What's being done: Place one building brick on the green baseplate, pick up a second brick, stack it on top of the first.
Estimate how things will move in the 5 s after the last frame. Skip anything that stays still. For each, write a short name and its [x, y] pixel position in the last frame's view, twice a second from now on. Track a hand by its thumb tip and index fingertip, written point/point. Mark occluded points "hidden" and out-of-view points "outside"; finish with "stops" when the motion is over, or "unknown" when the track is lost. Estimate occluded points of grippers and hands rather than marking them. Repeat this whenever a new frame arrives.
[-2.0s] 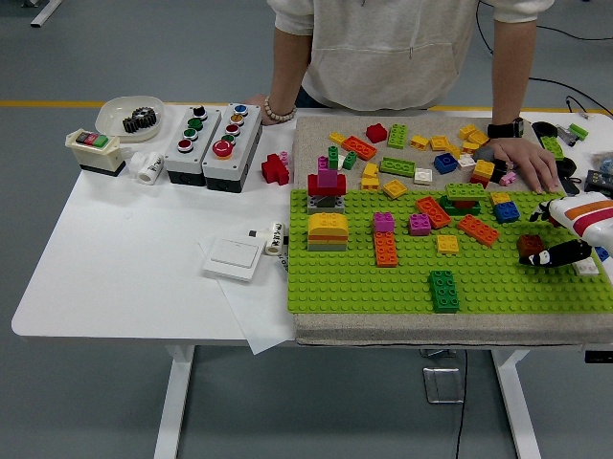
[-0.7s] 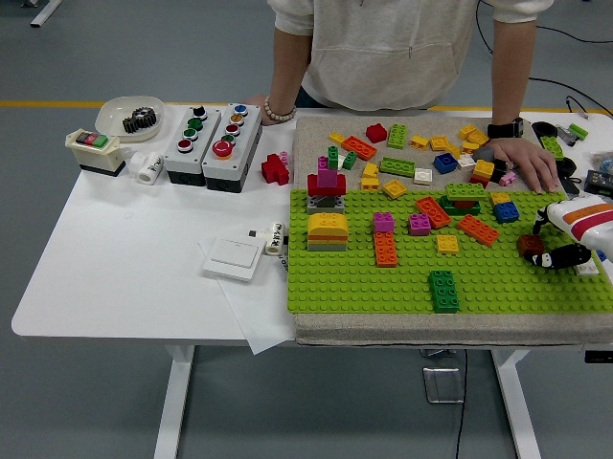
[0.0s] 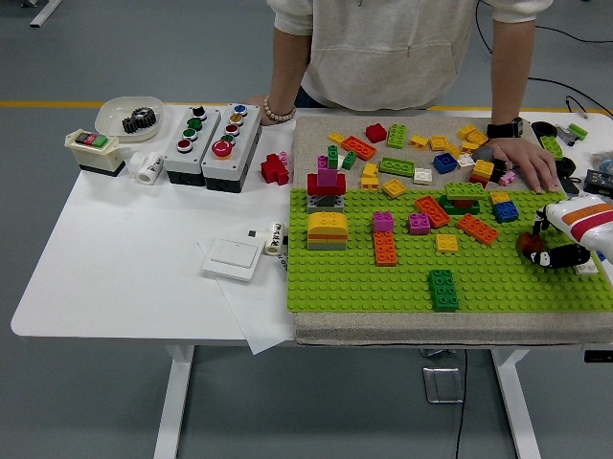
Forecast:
brown square brick: [531, 244] [527, 242] [527, 240] [512, 237] [471, 256] [451, 266] [443, 272] [443, 273] [446, 281] stops
robot hand: [525, 254]/[534, 236] [519, 249]/[533, 234] [520, 247]/[533, 232] [507, 245]/[518, 229] [468, 266]/[475, 246] [446, 275]/[453, 255] [441, 274]/[447, 258] [443, 277]/[447, 261] [445, 285]/[445, 264] [442, 287]/[444, 265] [442, 281]/[445, 255]

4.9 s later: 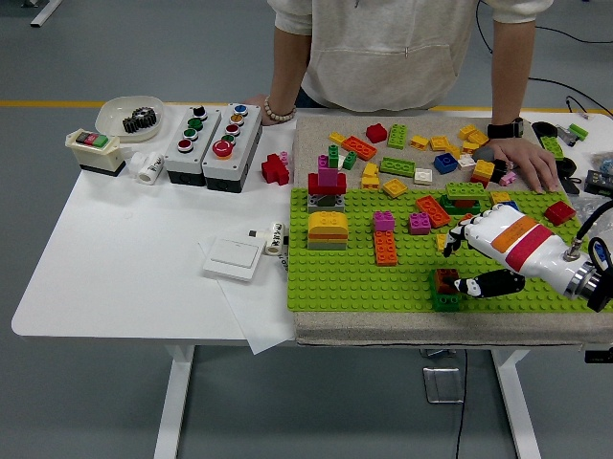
robot hand: [443, 280]/[445, 255] [438, 285]/[443, 252] [441, 302]/[445, 266] [443, 317]/[446, 277] [442, 320]/[445, 280] [439, 326]/[441, 285] [439, 331]/[441, 290] [440, 324]/[444, 284] [444, 320]/[449, 281] [447, 324]/[452, 285] [445, 327]/[450, 287]
human hand on the left: [262, 113]/[239, 107] [262, 113]/[239, 107] [262, 113]/[239, 107] [262, 113]/[239, 107] [262, 113]/[239, 107] [261, 113]/[239, 107] [244, 102]/[246, 112] [190, 75]/[199, 87] [166, 67]/[179, 78] [178, 76]/[188, 85] [183, 75]/[189, 84]
human hand on the right: [505, 167]/[539, 190] [505, 167]/[539, 190] [505, 167]/[539, 190] [505, 167]/[539, 190] [505, 167]/[539, 190] [504, 156]/[539, 184] [505, 114]/[537, 139] [418, 76]/[439, 94] [361, 64]/[372, 75] [352, 88]/[358, 94] [348, 102]/[352, 109]

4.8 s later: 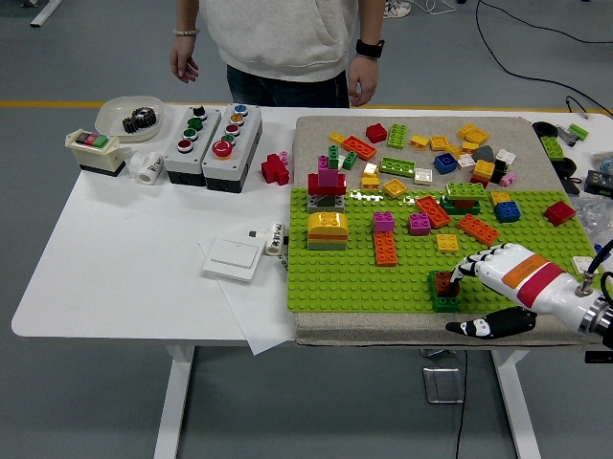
robot hand: [445, 327]/[450, 287] [445, 328]/[450, 288] [446, 329]/[451, 289] [446, 326]/[451, 287] [449, 307]/[456, 270] [461, 280]/[470, 238] [480, 245]/[498, 191] [497, 221]/[520, 166] [531, 228]/[543, 181] [555, 229]/[570, 192] [550, 218]/[576, 198]
human hand on the left: [175, 75]/[186, 82] [194, 76]/[193, 85] [190, 82]/[189, 91] outside outside outside outside outside outside outside outside
human hand on the right: [352, 99]/[355, 105] [341, 107]/[347, 115] [267, 102]/[277, 114] [154, 87]/[167, 103] [57, 111]/[65, 113] [2, 124]/[8, 124] outside outside outside outside outside

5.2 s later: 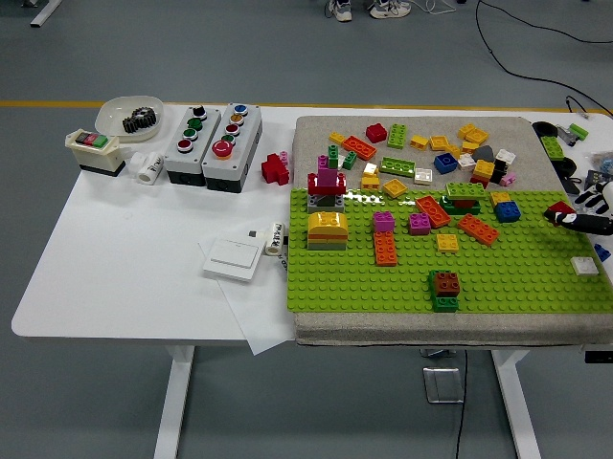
red square brick: [559, 213] [559, 213] [559, 213] [559, 213] [559, 213] [558, 213] [554, 214] [546, 215] [536, 214] [530, 212] [527, 210]
robot hand: [544, 213]/[575, 202] [542, 216]/[574, 199] [543, 219]/[575, 200] [548, 221]/[581, 202] [545, 224]/[577, 206] [540, 227]/[571, 210] [539, 229]/[568, 212] [536, 229]/[562, 217] [528, 231]/[552, 220] [521, 232]/[543, 219] [519, 223]/[544, 210]

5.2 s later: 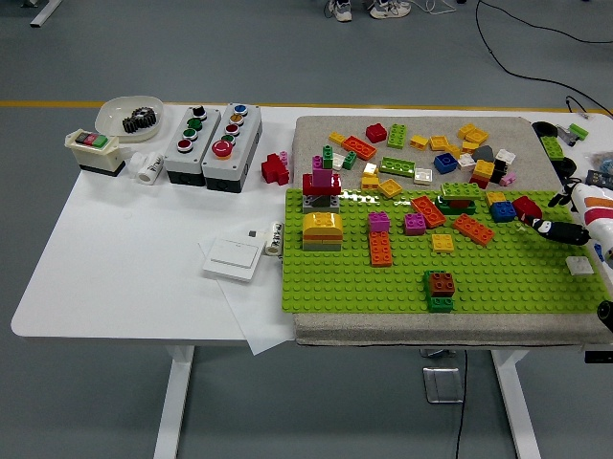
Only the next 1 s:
robot hand: [520, 217]/[549, 205] [515, 219]/[538, 202] [518, 216]/[542, 194]

